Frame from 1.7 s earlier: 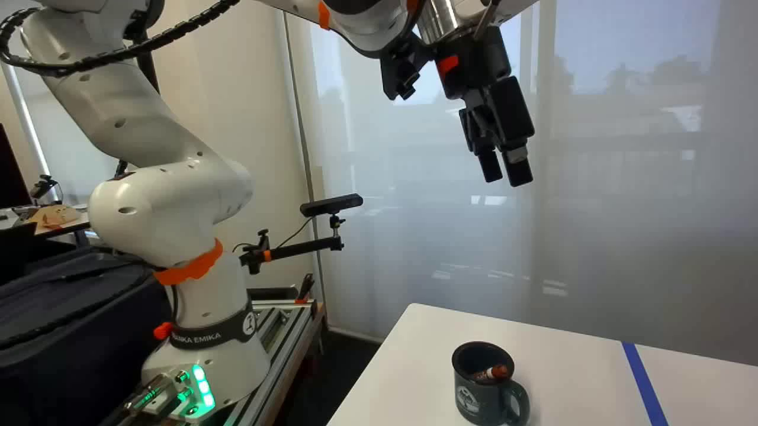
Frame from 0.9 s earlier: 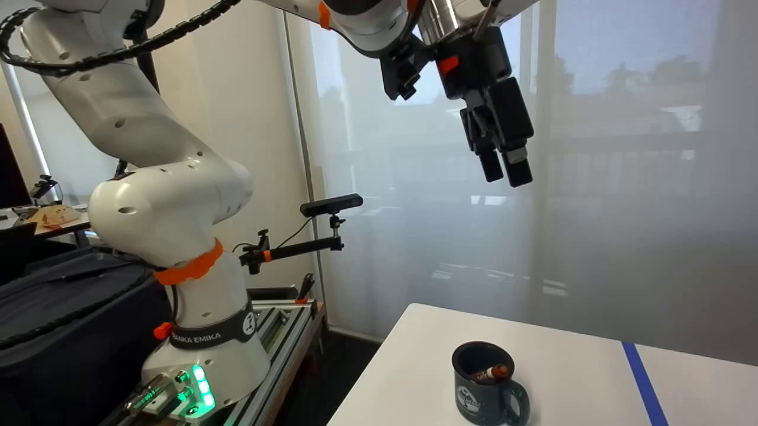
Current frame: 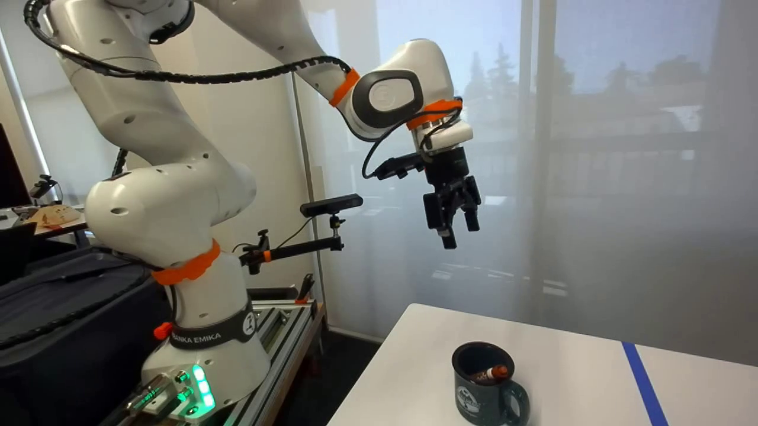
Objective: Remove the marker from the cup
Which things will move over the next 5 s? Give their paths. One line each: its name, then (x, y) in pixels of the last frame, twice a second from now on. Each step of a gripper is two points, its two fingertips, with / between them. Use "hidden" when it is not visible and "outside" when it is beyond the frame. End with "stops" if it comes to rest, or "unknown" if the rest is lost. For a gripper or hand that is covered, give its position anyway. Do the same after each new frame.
gripper: (454, 248)/(475, 232) (430, 279)/(469, 265) (448, 304)/(494, 287) (449, 329)/(496, 310) (461, 342)/(505, 320) (473, 354)/(513, 331) (485, 369)/(510, 354) (489, 375)/(513, 360) (489, 375)/(515, 359) (493, 362)/(520, 344) (460, 359)/(491, 343)

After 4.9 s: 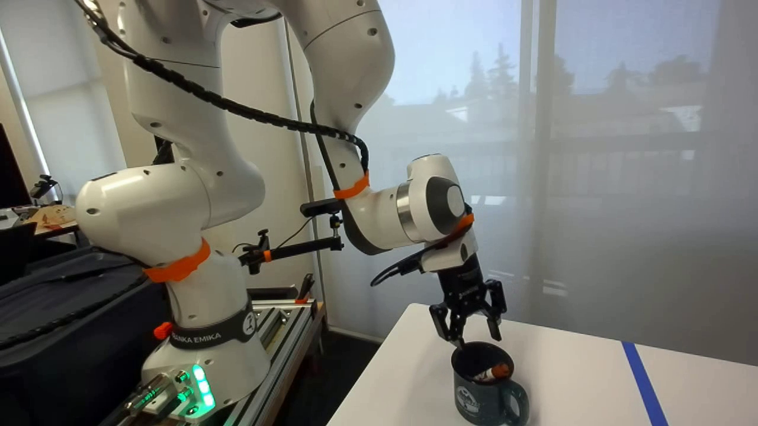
gripper: (468, 357)/(497, 340) (435, 373)/(470, 358) (437, 371)/(476, 354) (451, 368)/(485, 351) (458, 369)/(489, 353) (469, 369)/(498, 350) (471, 372)/(494, 356) (469, 374)/(492, 356) (474, 377)/(493, 358) (486, 384)/(498, 367) (493, 377)/(498, 371)

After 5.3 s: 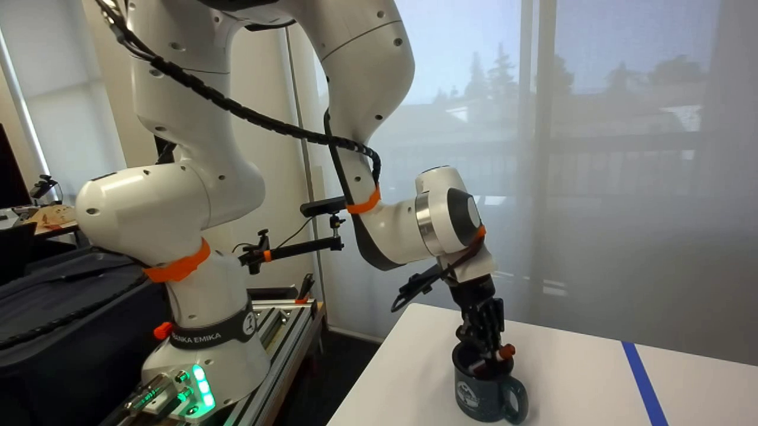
orange-capped marker: (493, 360) (480, 348) (469, 343) (461, 359) (449, 379) hidden hidden hidden hidden hidden hidden
gripper: (496, 368)/(500, 362) (486, 354)/(492, 349) (466, 350)/(474, 345) (465, 365)/(474, 361) (438, 400)/(448, 397) outside outside outside outside outside/(471, 421) (444, 379)/(505, 363)

